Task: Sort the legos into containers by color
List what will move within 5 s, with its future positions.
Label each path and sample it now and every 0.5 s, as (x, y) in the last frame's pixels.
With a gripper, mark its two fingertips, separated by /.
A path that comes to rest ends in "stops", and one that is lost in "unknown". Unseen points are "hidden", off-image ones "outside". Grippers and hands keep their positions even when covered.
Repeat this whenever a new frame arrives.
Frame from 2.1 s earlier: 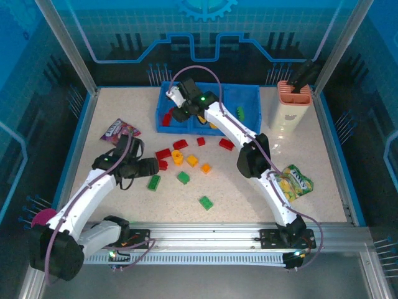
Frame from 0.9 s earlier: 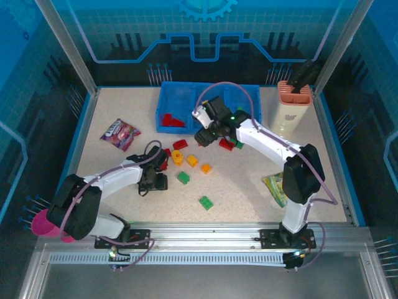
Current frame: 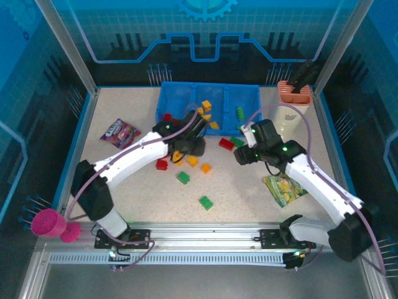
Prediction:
small yellow lego brick: (206, 168) (206, 168) (206, 168) (206, 168) (206, 168) hidden hidden hidden (203, 121) (203, 125) hidden
robot's left gripper: (192, 148)/(199, 149) (231, 118)/(237, 120) (235, 112)/(242, 114) (233, 101)/(246, 106) (186, 133)/(201, 138) (161, 161)/(177, 163) (157, 172)/(173, 173) (159, 179)/(175, 178) (151, 177)/(168, 175) (144, 163)/(160, 160) (153, 166)/(167, 165)
robot's right gripper: (239, 153)/(254, 146) (252, 162)/(269, 159) (249, 163)/(266, 161) (238, 162)/(253, 158) (213, 159)/(226, 153) (199, 172)/(211, 164) (205, 171)/(210, 167) (203, 128)/(208, 124) (204, 117)/(212, 112) (203, 117)/(216, 107) (203, 158)/(215, 148)

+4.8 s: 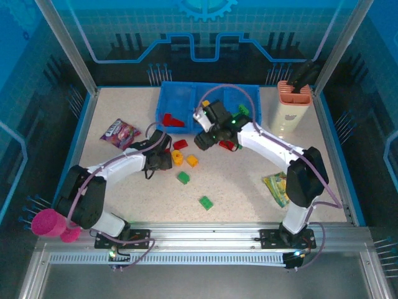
short green lego brick: (183, 178) (183, 178) (183, 178) (183, 178) (183, 178) hidden hidden hidden hidden (233, 125) (233, 125)
robot's left gripper: (150, 164)/(166, 163) (158, 166)/(168, 166) (159, 154)/(168, 153) (163, 106)/(172, 105) (170, 102)/(180, 100) (165, 92)/(180, 91) (138, 104)/(158, 103) (121, 125)/(145, 128) (122, 128)/(145, 131) (120, 130)/(143, 133) (168, 137)/(189, 146)
robot's right gripper: (200, 141)/(212, 131) (202, 162)/(215, 152) (200, 169)/(212, 160) (195, 176)/(207, 166) (185, 184)/(196, 173) (178, 187)/(189, 176) (183, 185)/(188, 181) (208, 156)/(213, 152) (237, 117)/(243, 115) (234, 114)/(245, 110) (240, 110)/(256, 106)

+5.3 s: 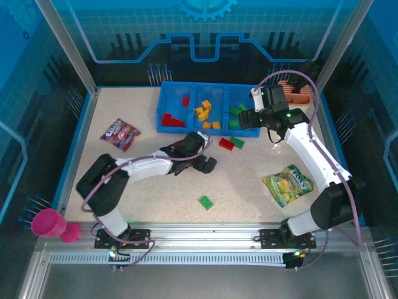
long red lego brick: (226, 144) (226, 144) hidden hidden hidden hidden hidden hidden hidden (188, 112) (188, 112)
robot's left gripper: (194, 151)/(212, 162) (214, 143)/(232, 153) (218, 138)/(236, 147) (217, 141)/(233, 149) (221, 142)/(233, 147) (214, 146)/(226, 151) (184, 117)/(198, 120) (167, 101)/(179, 101) (169, 103)/(184, 102) (167, 94)/(184, 94) (159, 78)/(179, 79)
robot's right gripper: (243, 118)/(261, 113) (249, 118)/(268, 115) (251, 116)/(269, 114) (250, 116)/(268, 114) (249, 117)/(267, 114) (248, 118)/(266, 115) (241, 130)/(258, 127) (230, 144)/(248, 141) (230, 149)/(248, 148) stops

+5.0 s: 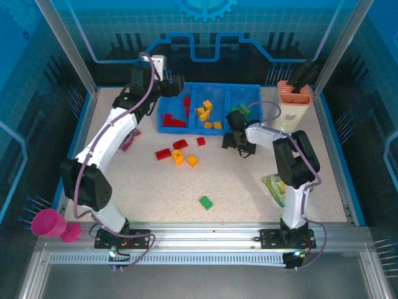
robot's left gripper: (159, 78)/(179, 79) (160, 87)/(180, 89) (160, 88)/(180, 89) (162, 89)/(182, 91) (166, 90)/(186, 92) (166, 93)/(186, 95) (164, 93)/(184, 95) (156, 95)/(177, 97) (143, 99)/(166, 103) (139, 100)/(163, 105) (135, 105)/(160, 111)
robot's right gripper: (229, 146)/(247, 150) (229, 146)/(246, 149) (229, 145)/(245, 147) (229, 144)/(244, 146) (229, 143)/(241, 144) (227, 153)/(239, 153) (231, 145)/(243, 145) (238, 106)/(249, 107) (236, 100)/(249, 100) (236, 100)/(252, 101) (213, 137)/(230, 132)

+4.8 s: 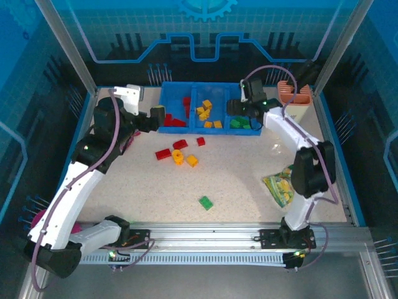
flat green lego brick: (206, 202) (206, 202) (206, 203) (207, 204) hidden hidden hidden hidden (250, 105) stops
robot's left gripper: (136, 102)/(160, 107) (135, 111)/(160, 118) (136, 115)/(161, 123) (135, 114)/(160, 123) (133, 111)/(158, 120) (132, 110)/(158, 118) (133, 109)/(159, 117) (132, 109)/(157, 116) (132, 109)/(158, 115) (129, 112)/(155, 119) (129, 118)/(154, 124)
robot's right gripper: (231, 108)/(248, 107) (202, 181)/(218, 172) (198, 206)/(211, 194) (202, 205)/(207, 201) (225, 177)/(230, 173) (246, 125)/(252, 123) (243, 103)/(249, 101) (239, 98)/(246, 96) (239, 98)/(251, 95) (197, 149)/(208, 141) (191, 164)/(201, 157)

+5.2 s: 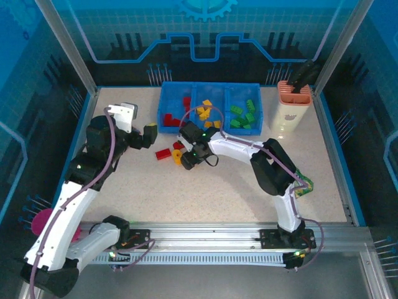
robot's left gripper: (126, 118)/(152, 124) (125, 119)/(151, 126) (127, 124)/(151, 129) (133, 137)/(156, 140) (136, 142)/(158, 144) (144, 148)/(165, 150) (171, 155)/(190, 156) (189, 147)/(207, 147) (195, 143)/(209, 142) (194, 143)/(208, 142) (195, 141)/(206, 140)
robot's right gripper: (188, 165)/(197, 157) (189, 165)/(194, 160) (199, 149)/(204, 145) (205, 109)/(211, 106) (209, 116)/(215, 112) (208, 117)/(216, 112) (204, 104)/(214, 98) (219, 114)/(230, 110) (229, 113)/(240, 112) stops

